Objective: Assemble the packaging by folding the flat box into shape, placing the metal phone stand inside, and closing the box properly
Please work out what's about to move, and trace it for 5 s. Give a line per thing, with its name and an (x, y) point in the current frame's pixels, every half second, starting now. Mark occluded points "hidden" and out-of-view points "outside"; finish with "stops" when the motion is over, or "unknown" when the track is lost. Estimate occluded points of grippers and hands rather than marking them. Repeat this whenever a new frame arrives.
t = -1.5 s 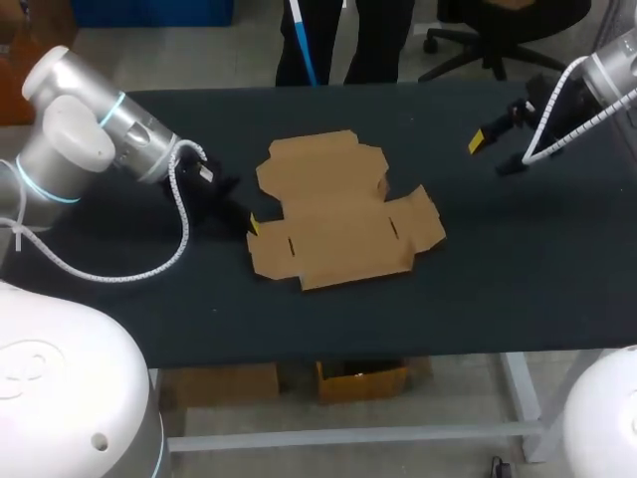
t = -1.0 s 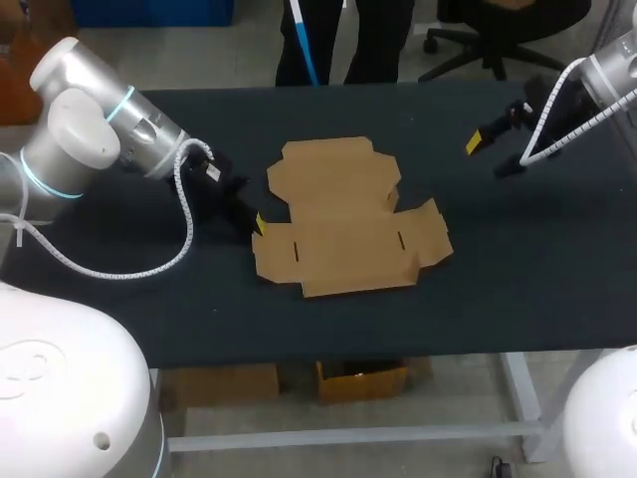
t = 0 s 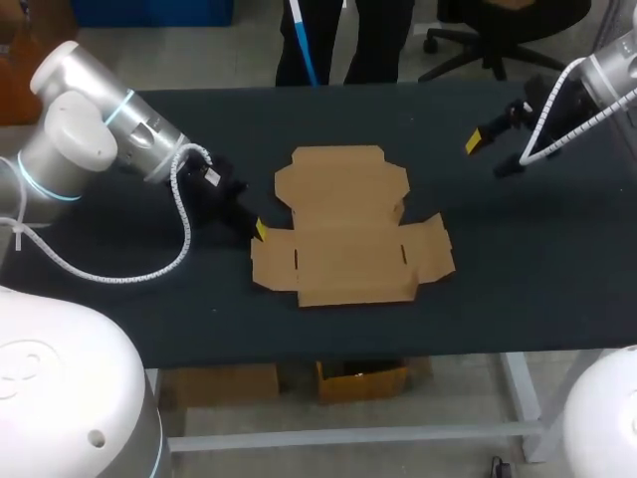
robot's left gripper: (257, 234) (256, 231) (235, 207) (220, 191) (211, 168) (211, 169) (215, 165) (217, 162) (218, 160) (226, 155) (227, 151)
robot's right gripper: (489, 160) (489, 160) (490, 156) (487, 152) (480, 158) (480, 158) (469, 163) (457, 163) (455, 163) (444, 166) (432, 173)

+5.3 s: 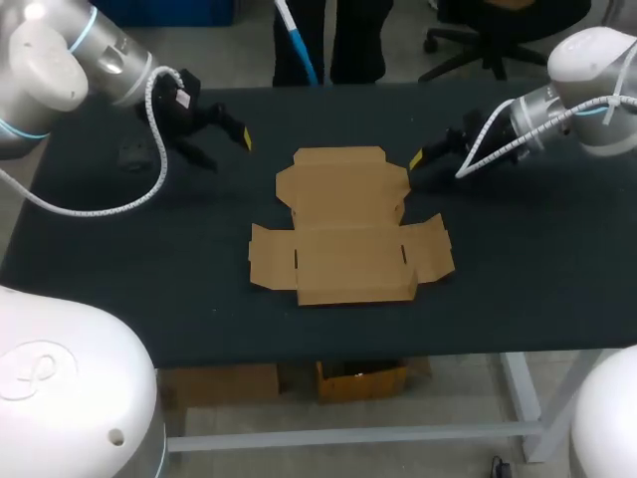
brown cardboard box: (347, 230) (347, 230) (347, 230) (347, 230) (347, 230) (345, 228) (344, 226) (344, 226) (343, 214) (342, 201) (341, 192)
robot's left gripper: (226, 152) (224, 154) (222, 155) (218, 156) (216, 158) (215, 160) (217, 160) (217, 159) (217, 159) (227, 143) (237, 134)
robot's right gripper: (424, 175) (419, 175) (415, 178) (409, 180) (402, 179) (401, 176) (405, 174) (407, 175) (405, 160) (413, 148) (411, 140)

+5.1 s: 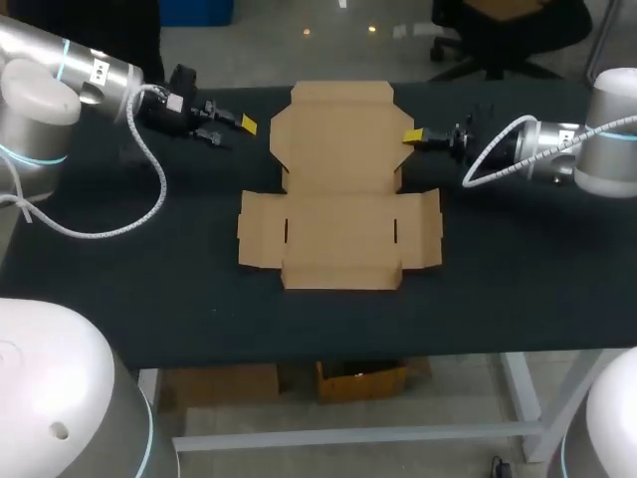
brown cardboard box: (340, 190) (337, 186) (337, 183) (336, 180) (334, 177) (333, 175) (333, 174) (332, 173) (332, 173) (332, 171) (329, 161)
robot's left gripper: (239, 134) (260, 128) (263, 125) (284, 117) (293, 122) (300, 121) (303, 123) (305, 123) (304, 123) (304, 123) (300, 118)
robot's right gripper: (411, 139) (408, 136) (408, 133) (407, 130) (405, 127) (406, 126) (406, 125) (405, 125) (405, 125) (405, 124) (418, 125)

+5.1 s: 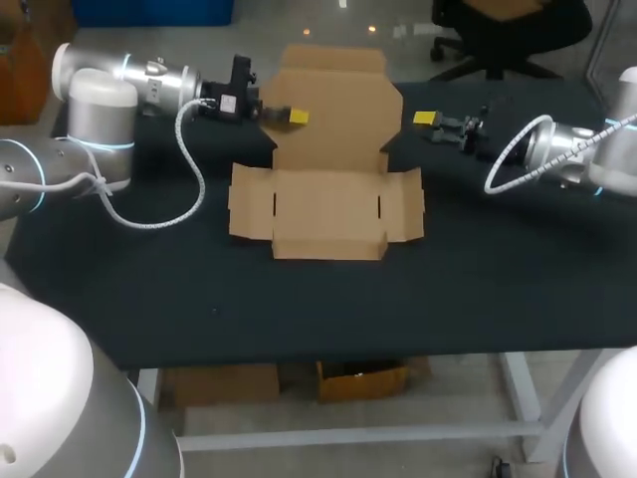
brown cardboard box: (328, 158) (334, 142) (339, 134) (341, 136) (341, 136) (341, 136) (341, 137) (341, 139) stops
robot's left gripper: (300, 115) (306, 97) (306, 90) (311, 94) (310, 96) (310, 96) (309, 97) (310, 98) (308, 105) (308, 110) (308, 110)
robot's right gripper: (423, 126) (447, 132) (467, 146) (469, 166) (470, 167) (470, 167) (472, 168) (462, 175) (446, 183) (427, 204) (420, 211)

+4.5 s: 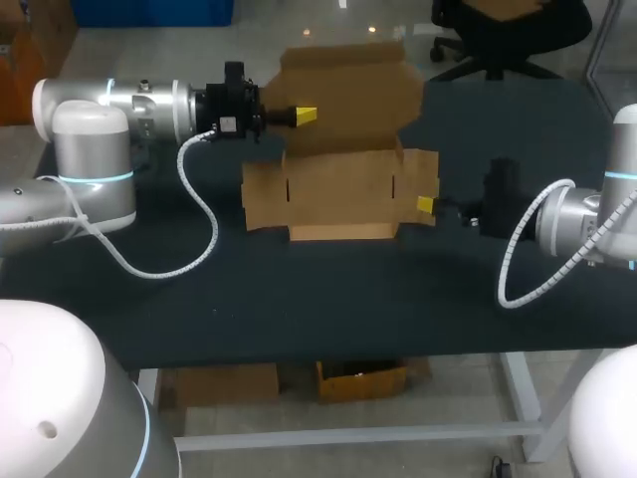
robot's right gripper: (427, 204) (420, 211) (411, 215) (380, 226) (359, 227) (347, 228) (342, 228) stops

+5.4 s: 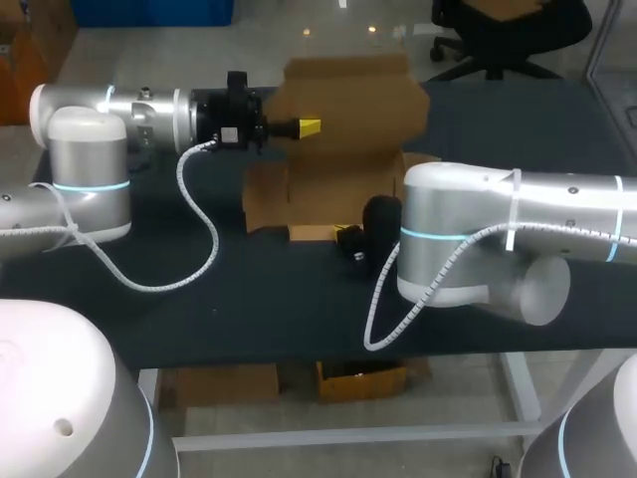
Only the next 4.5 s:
brown cardboard box: (344, 151) (343, 155) (342, 157) (344, 159) (344, 161) stops
robot's left gripper: (312, 124) (310, 136) (310, 140) (312, 143) (311, 147) (311, 147) (311, 147) (311, 147) (310, 150) (311, 156)

